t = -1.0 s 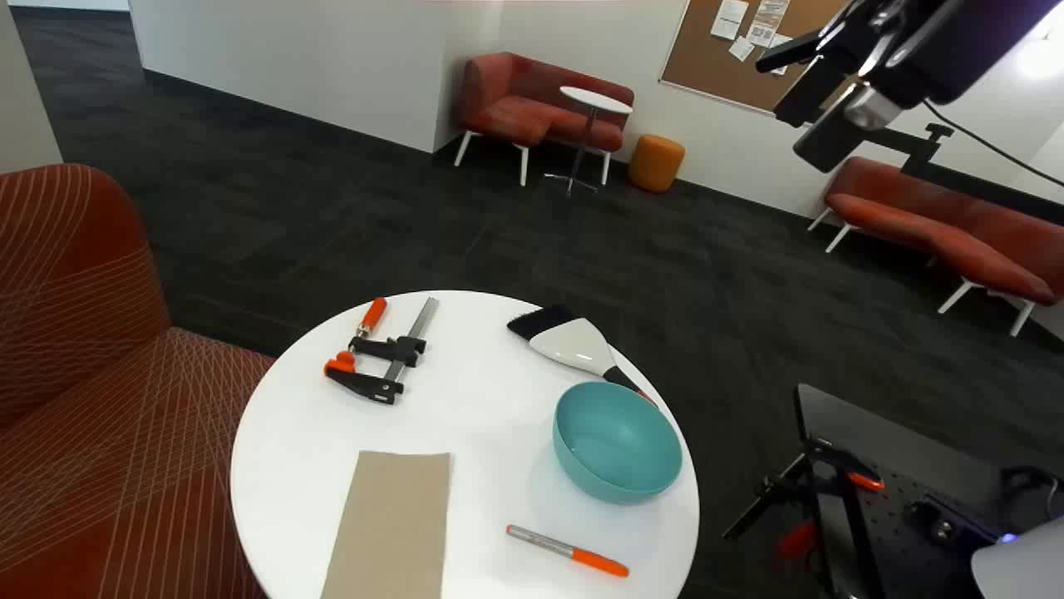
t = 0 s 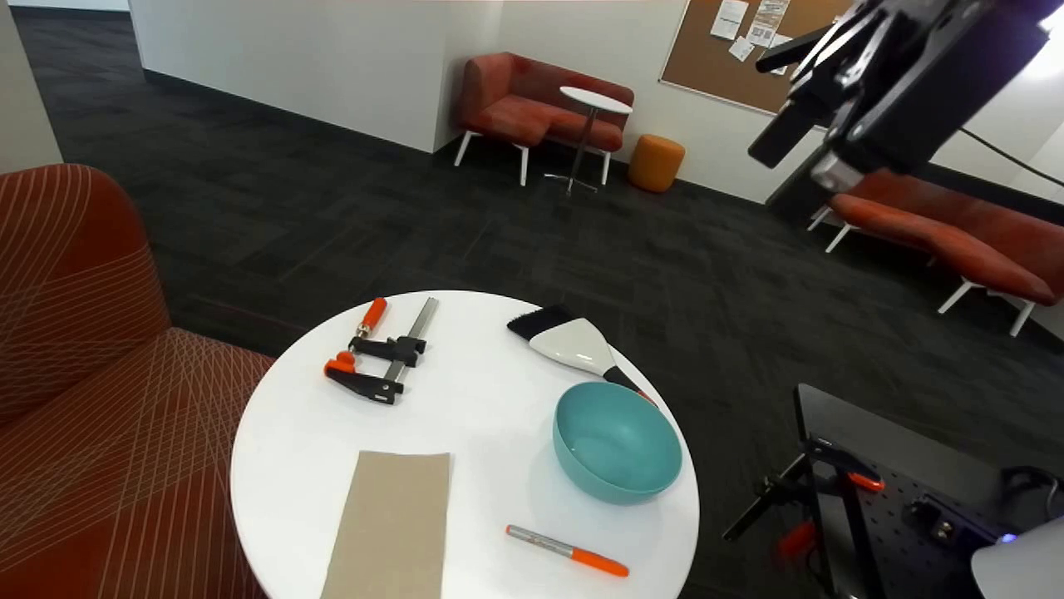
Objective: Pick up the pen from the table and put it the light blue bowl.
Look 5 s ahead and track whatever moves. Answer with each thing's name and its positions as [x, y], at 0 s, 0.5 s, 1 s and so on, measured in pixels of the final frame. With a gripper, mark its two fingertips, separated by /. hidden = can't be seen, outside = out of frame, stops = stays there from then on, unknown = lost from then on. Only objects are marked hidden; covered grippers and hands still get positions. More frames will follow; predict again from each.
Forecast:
orange and grey pen: [567, 551] [567, 551] [567, 551] [567, 551] [567, 551] [567, 551] [567, 551] [567, 551] [567, 551] [567, 551] [572, 516]
gripper: [757, 154]/[779, 205] [662, 289]/[672, 369] [611, 368]/[615, 452] [603, 386]/[605, 467] [610, 411]/[613, 491] [590, 456]/[600, 540] [570, 486]/[579, 573] [550, 493]/[554, 575] [539, 505]/[542, 586] [527, 525]/[528, 568] [520, 536]/[520, 547]

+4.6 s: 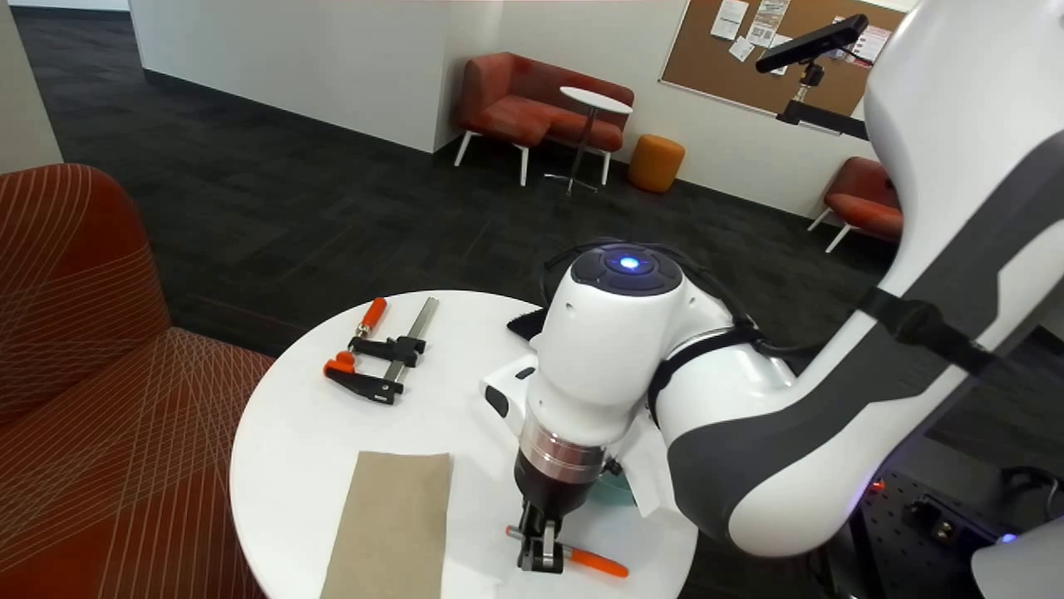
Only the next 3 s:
orange and grey pen: [567, 551] [573, 508] [579, 465] [592, 391] [602, 361] [610, 395] [612, 424]
gripper: [525, 529]/[525, 562] [517, 531]/[517, 542] [523, 478]/[523, 489] [554, 366]/[551, 374] [569, 332]/[565, 339] [580, 366]/[576, 372] [583, 396]/[579, 401]

